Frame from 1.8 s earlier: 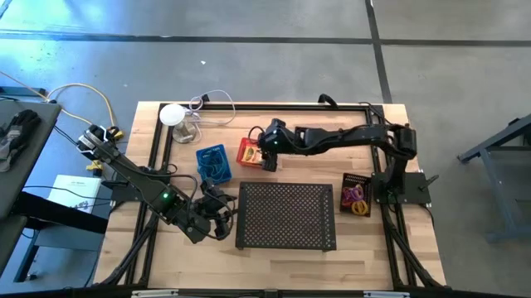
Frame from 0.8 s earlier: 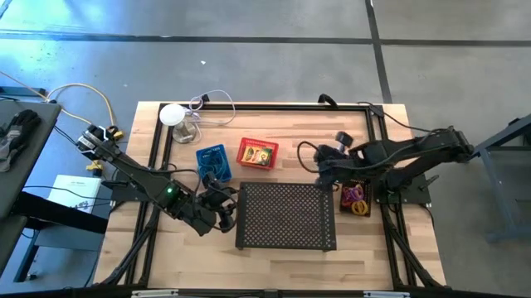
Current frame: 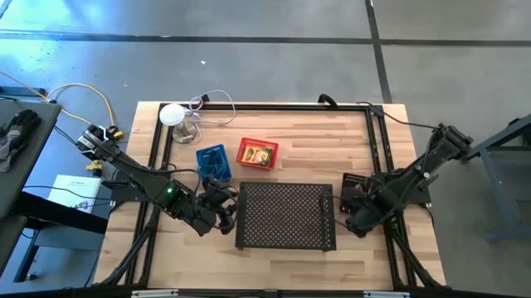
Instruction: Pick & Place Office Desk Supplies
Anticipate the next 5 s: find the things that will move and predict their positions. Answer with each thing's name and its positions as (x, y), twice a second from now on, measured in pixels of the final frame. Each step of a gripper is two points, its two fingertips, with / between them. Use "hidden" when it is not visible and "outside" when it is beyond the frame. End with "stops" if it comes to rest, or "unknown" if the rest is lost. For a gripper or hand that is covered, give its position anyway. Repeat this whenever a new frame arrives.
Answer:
black basket with scissors: (356, 195) (356, 195) (356, 195) (356, 195) (356, 195) (356, 195) (358, 195) (354, 198) (347, 204) (333, 212) (320, 221)
robot's left gripper: (240, 195)/(244, 204) (239, 198)/(244, 206) (239, 202)/(243, 211) (238, 204)/(242, 213) (238, 207)/(242, 216) (240, 208)/(244, 218) (240, 208)/(244, 218) (239, 213)/(242, 222) (239, 215)/(242, 224) stops
robot's right gripper: (355, 204)/(356, 204) (358, 212)/(360, 208) (361, 215)/(364, 205) (355, 218)/(357, 208) (353, 218)/(354, 208) (355, 215)/(356, 212) (359, 214)/(359, 214) (368, 212)/(368, 212) (348, 227)/(348, 227) (334, 236)/(334, 236) (325, 244)/(325, 244)

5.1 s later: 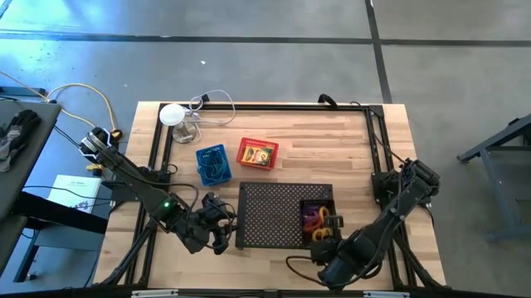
robot's left gripper: (238, 217)/(241, 227) (238, 217)/(241, 227) (238, 217)/(241, 227) (236, 221)/(239, 231) (216, 246)/(217, 256) (217, 216)/(219, 225) (217, 186)/(219, 194) (213, 180)/(215, 188) (214, 181)/(216, 189) stops
robot's right gripper: (323, 246)/(323, 246) (323, 249)/(323, 241) (321, 243)/(321, 234) (323, 258)/(323, 252) outside/(351, 296) outside/(348, 296) outside outside outside stops

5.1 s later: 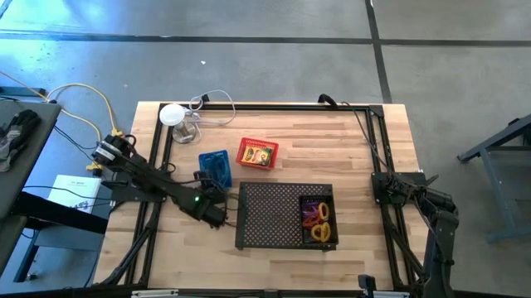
blue basket with cable: (216, 171) (213, 180) (215, 192) (228, 200) (247, 211) (264, 213) (273, 215) (276, 219) stops
robot's left gripper: (215, 188)/(215, 188) (212, 199)/(212, 199) (210, 212)/(210, 213) (221, 218)/(221, 218) (239, 234)/(239, 234) (263, 233)/(263, 234) (267, 238)/(267, 239) (271, 241)/(271, 243) (280, 243)/(280, 251) (286, 249)/(285, 257) (261, 225)/(261, 233)

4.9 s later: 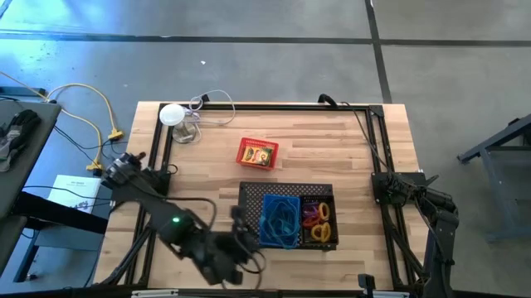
robot's left gripper: (268, 240)/(268, 248) (235, 177)/(236, 184) (236, 152)/(236, 159) (228, 150)/(229, 155) (227, 150)/(227, 154) (229, 157)/(229, 161) (241, 161)/(240, 165) (233, 163)/(232, 167) (237, 163)/(236, 167) stops
robot's right gripper: outside outside outside outside/(324, 296) outside/(319, 292) outside/(318, 295) outside/(318, 294) outside/(317, 296) outside/(316, 295) (304, 289)/(304, 282) (289, 274)/(289, 268)

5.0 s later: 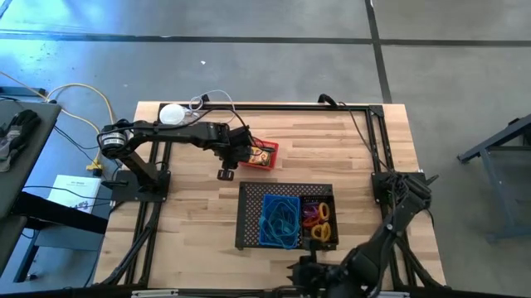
red basket with crayon boxes: (257, 154) (258, 154) (258, 154) (258, 154) (259, 154) (259, 153) (255, 145) (246, 142) (228, 147) (213, 187) (227, 213)
robot's left gripper: (239, 161)/(238, 165) (239, 161)/(238, 165) (243, 163)/(242, 167) (243, 163)/(242, 167) (245, 161)/(244, 165) (245, 160)/(245, 164) (243, 153)/(243, 153) (234, 152)/(234, 152) (212, 152)/(212, 153) (195, 185)/(195, 185) (206, 211)/(206, 211)
robot's right gripper: (289, 274)/(289, 268) (284, 274)/(284, 267) (284, 280)/(284, 273) (283, 280)/(283, 273) (282, 280)/(282, 273) (281, 281)/(281, 275) (281, 282)/(281, 275) (280, 284)/(280, 277) (279, 287)/(279, 280) (278, 289)/(278, 282) (277, 290)/(277, 283)

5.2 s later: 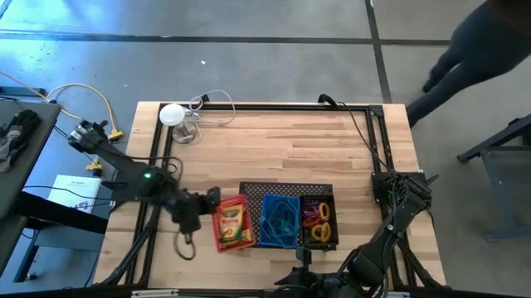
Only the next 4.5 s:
red basket with crayon boxes: (233, 223) (242, 221) (249, 219) (248, 218) (247, 218) (246, 219) (246, 219) (247, 220) stops
robot's left gripper: (215, 212)/(215, 212) (228, 211)/(227, 211) (232, 209)/(232, 210) (229, 209)/(228, 210) (230, 209)/(229, 210) (227, 210)/(226, 211) (228, 211)/(227, 211) (229, 212)/(226, 213) (232, 211)/(229, 213) (235, 208)/(232, 210)

